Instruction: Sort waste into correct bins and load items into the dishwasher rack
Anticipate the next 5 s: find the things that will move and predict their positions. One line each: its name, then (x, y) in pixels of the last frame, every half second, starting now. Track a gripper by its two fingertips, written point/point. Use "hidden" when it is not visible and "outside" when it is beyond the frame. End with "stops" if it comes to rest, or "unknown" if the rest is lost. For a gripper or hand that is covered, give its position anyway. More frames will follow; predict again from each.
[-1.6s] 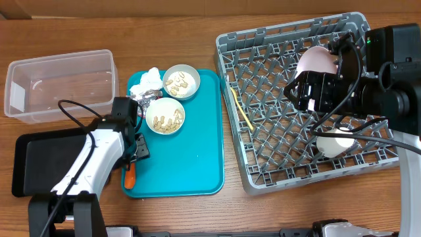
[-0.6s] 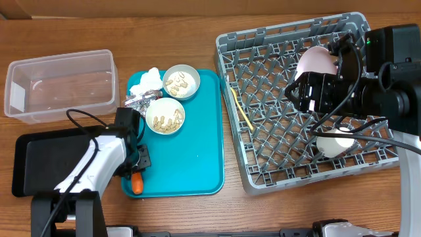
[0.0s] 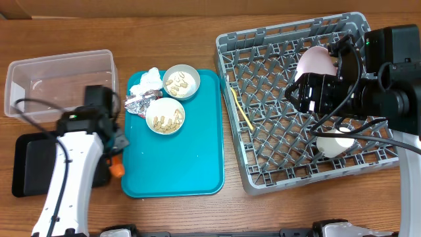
orange carrot: (113, 161) (94, 166) (74, 170) (73, 177) stops
white bowl: (165, 116) (165, 116) (165, 116) (165, 116) (165, 116) (165, 116) (165, 116) (140, 126) (114, 137) (92, 144) (81, 142)
robot's left gripper: (102, 156)/(107, 152) (59, 169)/(61, 164) (64, 177)/(67, 164) (64, 146)/(75, 129) (133, 94)/(160, 96) (169, 109)/(185, 115) (183, 125)/(186, 125) (176, 126)/(177, 126) (141, 128)/(141, 128) (102, 136)/(102, 136) (84, 141)/(84, 141)
robot's right gripper: (286, 95)/(319, 100) (287, 98)/(319, 103) (287, 99)/(319, 104) (286, 100)/(319, 105) (285, 100)/(321, 105) (284, 98)/(321, 103) (285, 98)/(321, 103) (285, 101)/(321, 106) stops

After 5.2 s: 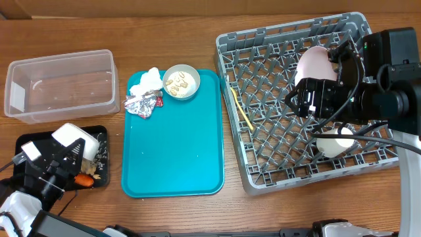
white bowl: (76, 142) (76, 142) (76, 143) (82, 141) (140, 101) (207, 69) (248, 67) (254, 68) (255, 72) (252, 77) (248, 81)
robot's left gripper: (82, 140)/(82, 139) (82, 140)/(82, 140) (84, 142)/(84, 142) (83, 140)/(83, 140) (146, 119)/(146, 119) (223, 78)/(223, 78) (256, 75)/(256, 75) (261, 71)/(261, 71) (262, 75)/(263, 75) (260, 78)/(263, 79) (236, 78)/(239, 77)

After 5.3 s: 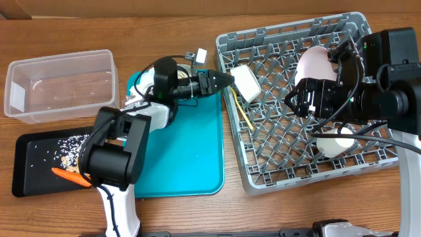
pale grey bowl: (181, 82) (181, 82) (181, 82) (180, 83) (178, 86) (166, 118) (122, 143) (101, 142) (80, 140) (92, 138) (104, 135)
robot's left gripper: (228, 82)/(233, 79) (202, 79)/(209, 70) (179, 82)/(202, 89) (187, 89)/(197, 93) (190, 102)/(190, 102) (183, 118)/(183, 118) (137, 130)/(138, 130) (96, 132)/(96, 132) (74, 133)/(74, 133) stops

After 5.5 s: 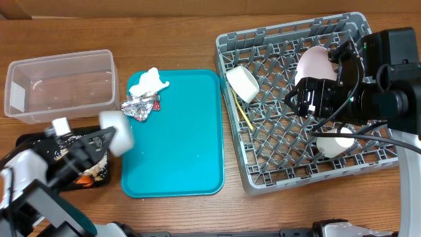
pale grey bowl: (116, 132) (157, 120) (111, 53) (157, 75) (200, 95) (229, 100) (257, 106) (264, 108) (265, 110) (268, 113) (265, 114)
robot's left gripper: (117, 127)/(117, 127) (155, 123)/(155, 123) (126, 60)/(126, 60) (200, 77)/(200, 77) (215, 91)/(216, 91) (250, 106)/(250, 106) (265, 113)/(265, 113) (267, 106)/(267, 106) (267, 104)/(267, 104) (272, 109)/(272, 109) (271, 109)/(271, 109)

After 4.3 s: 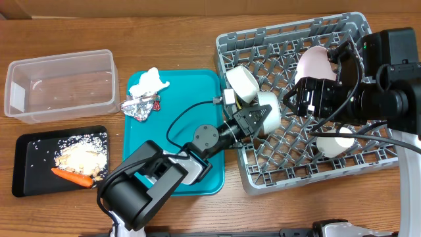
pale grey bowl: (268, 113) (268, 113) (261, 117) (262, 117) (258, 123) (254, 123) (251, 123) stops
robot's left gripper: (271, 108)/(271, 108) (271, 109)/(271, 109) (270, 113)/(275, 110) (274, 118)/(277, 110) (250, 122)/(261, 109) (194, 139)/(217, 128) (137, 125)/(176, 124) (122, 119)/(154, 121) (144, 108)/(173, 114) (138, 102)/(160, 105) (156, 116)/(157, 116)
robot's right gripper: (285, 102)/(321, 108) (285, 102)/(321, 108) (285, 102)/(321, 108) (285, 102)/(321, 108) (285, 102)/(321, 108) (285, 102)/(321, 108) (283, 100)/(318, 106) (280, 89)/(314, 95) (281, 91)/(315, 97) (281, 93)/(316, 99) (282, 97)/(317, 103)

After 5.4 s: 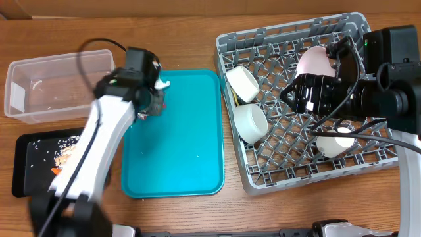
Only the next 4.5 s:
red and silver foil wrapper: (145, 107) (146, 107) (145, 116) (139, 117) (96, 91) hidden (84, 78) hidden hidden hidden
crumpled white napkin: (148, 84) (148, 84) hidden (148, 88) (148, 88) (148, 88) (148, 88) hidden hidden (96, 91)
robot's left gripper: (148, 102)/(148, 102) (144, 91)/(161, 94) (152, 101)/(161, 104) (153, 113)/(153, 114) (98, 64)/(98, 64) (99, 64)/(121, 64) (141, 78)/(163, 83) (149, 90)/(157, 91) (144, 70)/(145, 70) (78, 76)/(95, 73)

